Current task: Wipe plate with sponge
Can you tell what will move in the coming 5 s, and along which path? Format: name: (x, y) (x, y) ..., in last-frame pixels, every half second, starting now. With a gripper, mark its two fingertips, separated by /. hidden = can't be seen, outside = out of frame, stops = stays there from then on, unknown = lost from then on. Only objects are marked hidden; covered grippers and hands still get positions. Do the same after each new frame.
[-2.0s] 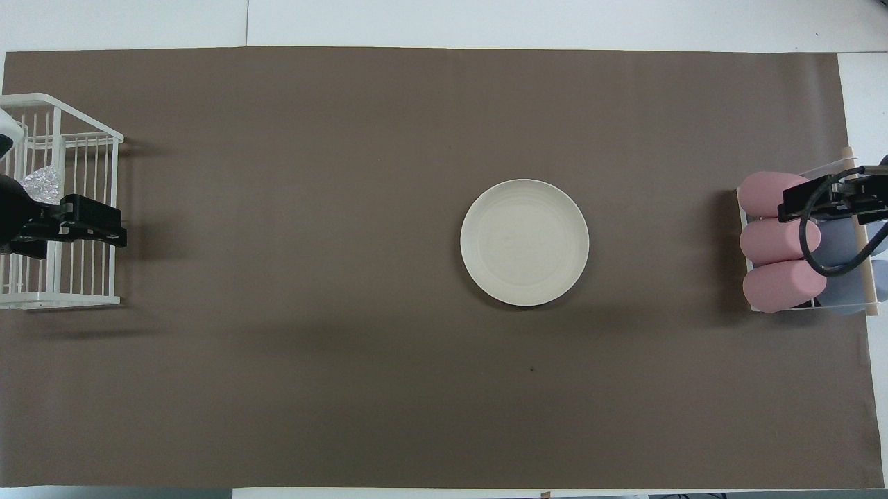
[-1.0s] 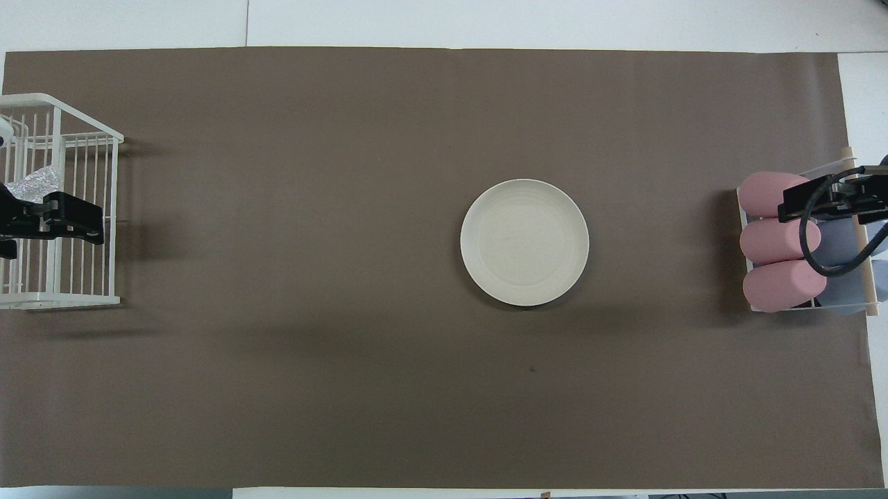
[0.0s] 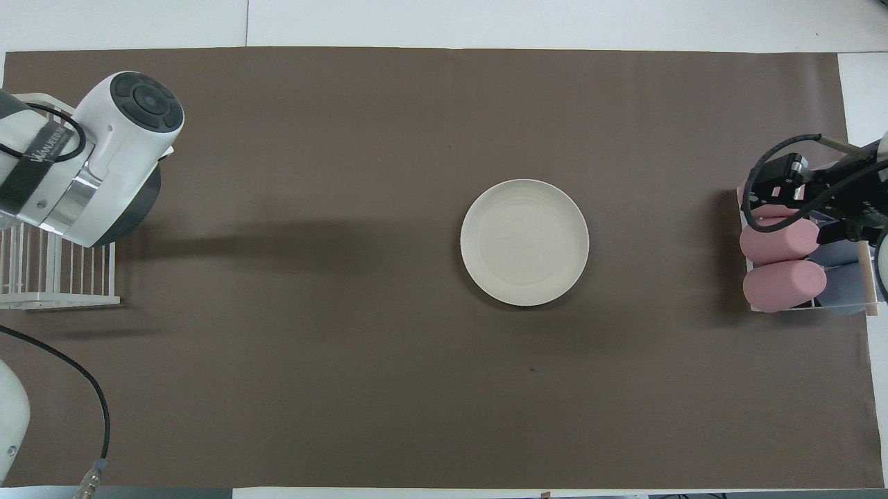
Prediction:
silver mesh sponge: hidden (32, 189) (29, 201) (36, 211) (125, 236) (227, 246) (312, 281) (344, 312) (356, 328) (354, 334) (354, 337)
robot's left gripper: (87, 208)/(13, 191) (74, 205)/(13, 191) (44, 200)/(41, 200) (48, 201)/(45, 201) (133, 216)/(130, 218) (212, 216)/(210, 218) (286, 278)/(286, 279) (321, 311)/(321, 312) (329, 330)/(330, 330) (329, 334)/(329, 335) (330, 340)/(330, 340)
robot's right gripper: (818, 233)/(746, 203) (749, 265)/(693, 210) (676, 290)/(638, 221) (639, 306)/(605, 234) (635, 308)/(602, 236) (587, 312)/(563, 236) (494, 347)/(482, 270) (408, 378)/(405, 302) (379, 378)/(380, 304) (371, 372)/(372, 309) (366, 351)/(365, 341)

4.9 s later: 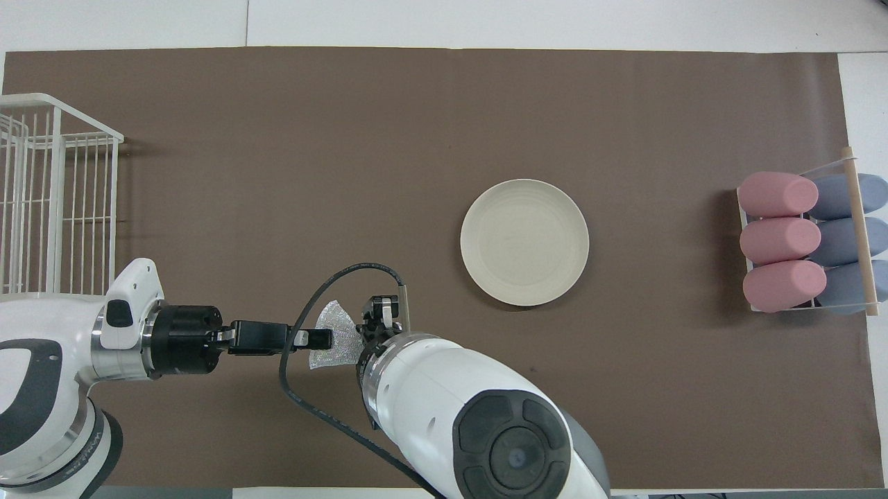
silver mesh sponge: (354, 335) (370, 333) (420, 314) (470, 283) (490, 269) (531, 252) (503, 266) (514, 257) (547, 236) (483, 269) (490, 271)
robot's left gripper: (329, 338)/(329, 338) (329, 343)/(330, 344) (310, 342)/(310, 351) (272, 335)/(258, 346) (230, 321)/(192, 331) (208, 318)/(158, 325) (208, 318)/(157, 324) (208, 317)/(157, 325) (206, 317)/(155, 325) (206, 316)/(154, 324) (214, 307)/(166, 322)
robot's right gripper: (366, 357)/(365, 336) (367, 351)/(366, 344) (412, 323)/(410, 317) (491, 271)/(488, 266) (501, 268)/(499, 264) (556, 239)/(553, 236) (502, 264)/(499, 260) (545, 240)/(541, 236) (529, 247)/(526, 243) (492, 264)/(490, 260) (498, 267)/(495, 262)

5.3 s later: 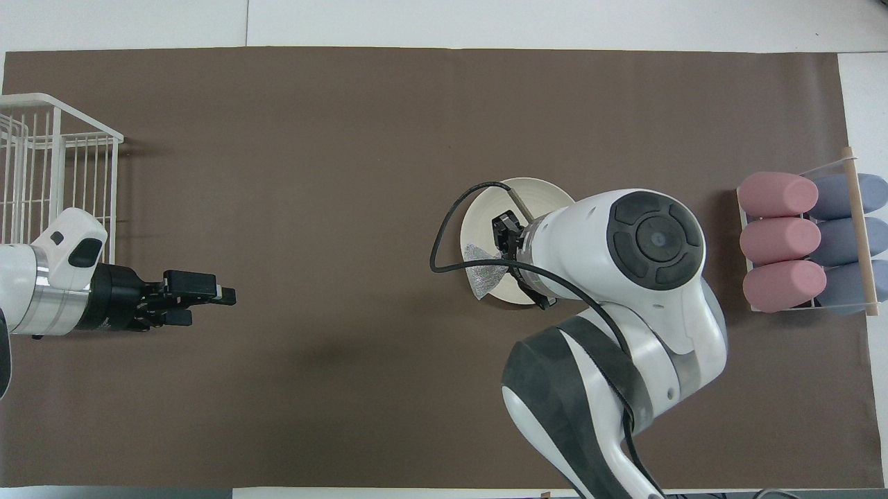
silver mesh sponge: (494, 272) (453, 292) (390, 330) (387, 331) (388, 330) (391, 328) (377, 323) (293, 312) (180, 296) (79, 286) hidden
robot's left gripper: (245, 285)/(212, 310) (273, 254)/(268, 293) (328, 291)/(322, 329) (365, 300)/(357, 337) (382, 319)/(380, 325) (380, 320)/(380, 322) (357, 308)/(356, 310) (276, 303)/(274, 305) (174, 279)/(171, 281) (56, 257)/(51, 258) outside
robot's right gripper: (503, 271)/(500, 264) (428, 325)/(426, 318) (410, 335)/(408, 328) (410, 335)/(408, 327) (411, 334)/(409, 327) (419, 338)/(411, 318) (544, 323)/(486, 274) (683, 266)/(611, 241) (808, 230)/(735, 224) (831, 221)/(759, 222) (826, 222)/(754, 222)

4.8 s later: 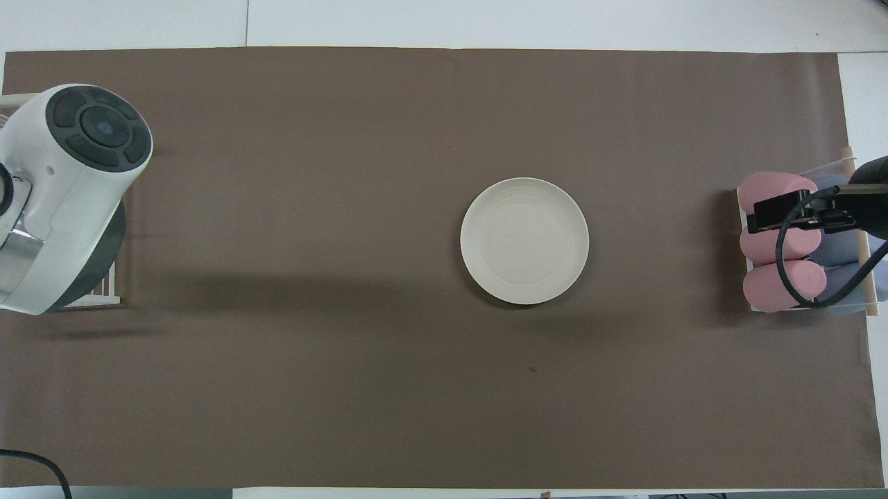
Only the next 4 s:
robot's left gripper: outside (6, 183)/(1, 183) (36, 191)/(32, 191) (50, 191)/(23, 188) (80, 190)/(7, 185) (100, 182)/(20, 197) (82, 232)/outside (115, 236)/(39, 255) (116, 229)/(40, 247)
robot's right gripper: (824, 223)/(752, 224) (827, 221)/(754, 222) (828, 220)/(755, 221) (839, 221)/(764, 222) (841, 226)/(765, 228) stops

